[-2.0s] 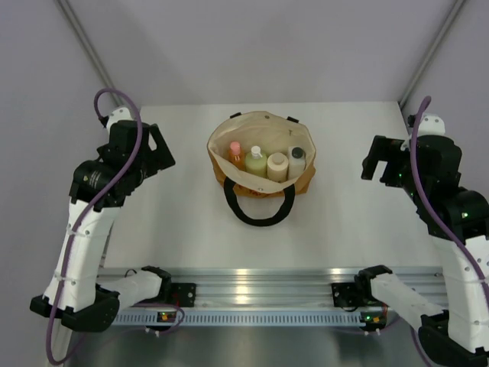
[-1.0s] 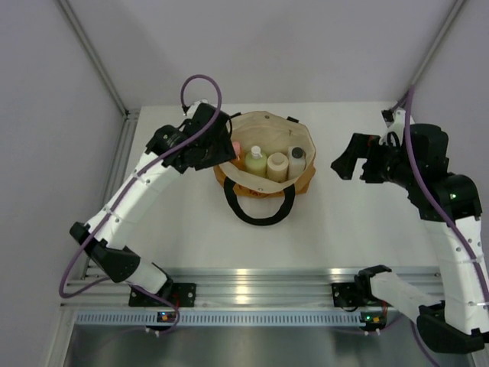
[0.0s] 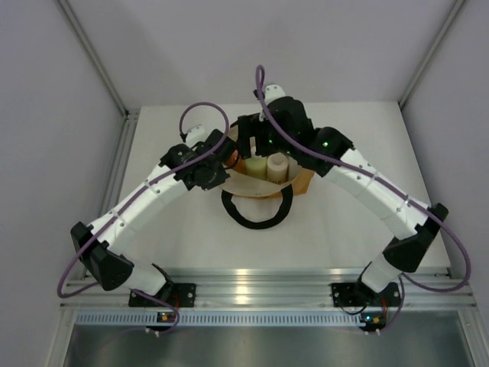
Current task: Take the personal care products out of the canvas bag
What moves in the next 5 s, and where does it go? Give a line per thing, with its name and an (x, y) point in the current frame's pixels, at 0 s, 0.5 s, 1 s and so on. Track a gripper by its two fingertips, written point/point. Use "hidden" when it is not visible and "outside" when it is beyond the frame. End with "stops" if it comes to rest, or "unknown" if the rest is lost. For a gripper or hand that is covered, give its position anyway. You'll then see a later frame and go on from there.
orange bottle with pink cap: (238, 159) (238, 160) (237, 161) (237, 163) (237, 162) (240, 160) (246, 154) (263, 144) (309, 128) (368, 129) (357, 158)
robot's right gripper: (237, 146)/(261, 139) (224, 152)/(245, 144) (224, 149)/(239, 144) (232, 149)/(239, 146) (232, 151)/(240, 149) (235, 142)/(243, 139) (240, 135)/(248, 131) (257, 120)/(266, 115) (309, 97)/(321, 94) (379, 89)/(392, 89) (363, 129)/(373, 129)

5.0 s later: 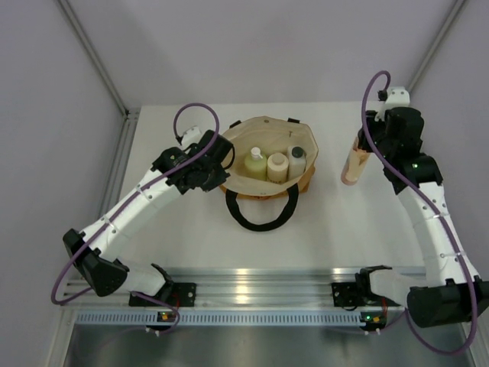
orange bottle with pink cap: (357, 158) (341, 175) stops
robot's right gripper: (361, 132)/(371, 132) (342, 153)/(350, 152) (340, 158)/(350, 156) (338, 127)/(368, 122) (293, 122)/(324, 119) (247, 149)/(276, 139) (237, 160)/(262, 151) (244, 157)/(266, 150) (246, 157)/(259, 153) (252, 158)/(260, 156) (252, 159)/(259, 157)

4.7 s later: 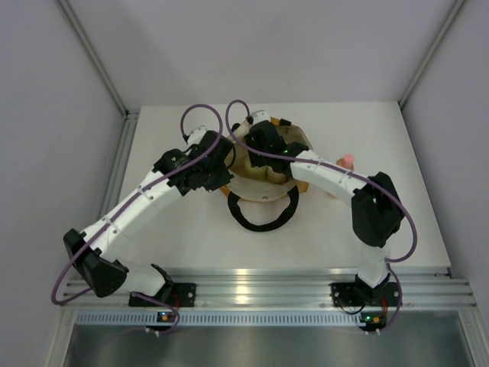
green pump bottle: (256, 165) (256, 164) (257, 163) (260, 153) (274, 137) (314, 124) (362, 131) (374, 156) (366, 180) (364, 190) (365, 190)
robot's right gripper: (252, 158)/(260, 156) (252, 160)/(259, 157) (255, 155)/(262, 152) (259, 140)/(267, 136) (274, 122)/(283, 117) (315, 99)/(326, 96) (379, 92)/(391, 93) (384, 138)/(393, 140) (371, 165)/(380, 166) (370, 174)/(378, 175) (376, 141)/(404, 149)

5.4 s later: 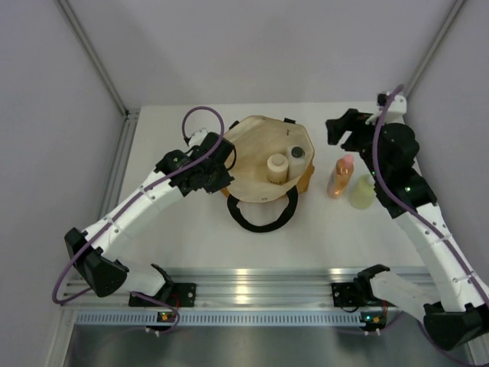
robot's right gripper: (329, 121)/(351, 123) (270, 146)/(289, 142) (271, 152)/(289, 147) (285, 152)/(300, 146) (290, 153)/(306, 148) (288, 160)/(304, 155) (290, 157)/(301, 154) (291, 158)/(303, 154) (293, 154)/(306, 151) (293, 153)/(304, 149) (290, 144)/(302, 139)

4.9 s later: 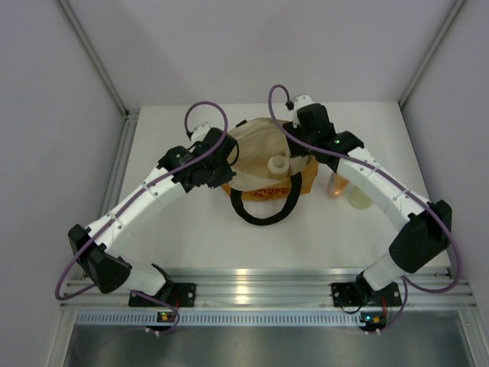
white bottle with dark cap: (298, 158) (289, 148) (286, 134) (302, 122) (332, 114) (372, 117) (376, 148) (367, 156) stops
robot's right gripper: (291, 146)/(303, 142) (282, 137)/(294, 131) (282, 122)/(296, 115) (299, 103)/(315, 97) (333, 90)/(349, 88) (377, 90)/(394, 92) (378, 128)/(392, 130) (365, 142)/(377, 144) (360, 149)/(372, 150) (361, 122)/(385, 123) (289, 113)/(312, 106)

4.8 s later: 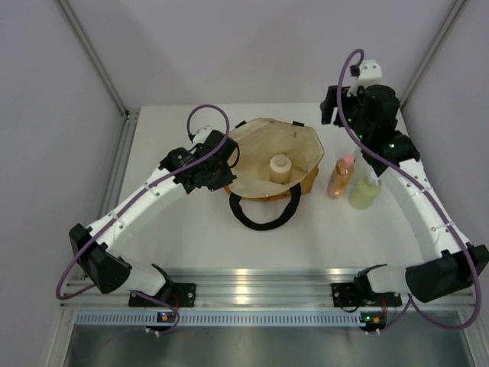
cream bottle with wide cap: (280, 168) (280, 168) (280, 168) (280, 168) (280, 168) (279, 167) (274, 164) (272, 160) (274, 153) (289, 153) (322, 164)
robot's left gripper: (228, 181)/(229, 181) (231, 180)/(231, 180) (233, 180)/(233, 180) (233, 182)/(233, 182) (233, 183)/(233, 183) (233, 183)/(233, 183) (233, 183)/(233, 183) (233, 183)/(233, 183) (233, 183)/(233, 183) (228, 185)/(239, 180) (221, 181)/(247, 169)
robot's right gripper: (322, 104)/(346, 102) (267, 140)/(289, 133) (268, 170)/(290, 162) (270, 168)/(294, 160) (271, 167)/(293, 161) (272, 167)/(289, 162) (266, 162)/(283, 155) (261, 152)/(279, 144) (263, 147)/(283, 137) (280, 144)/(301, 135) (318, 153)/(342, 145)

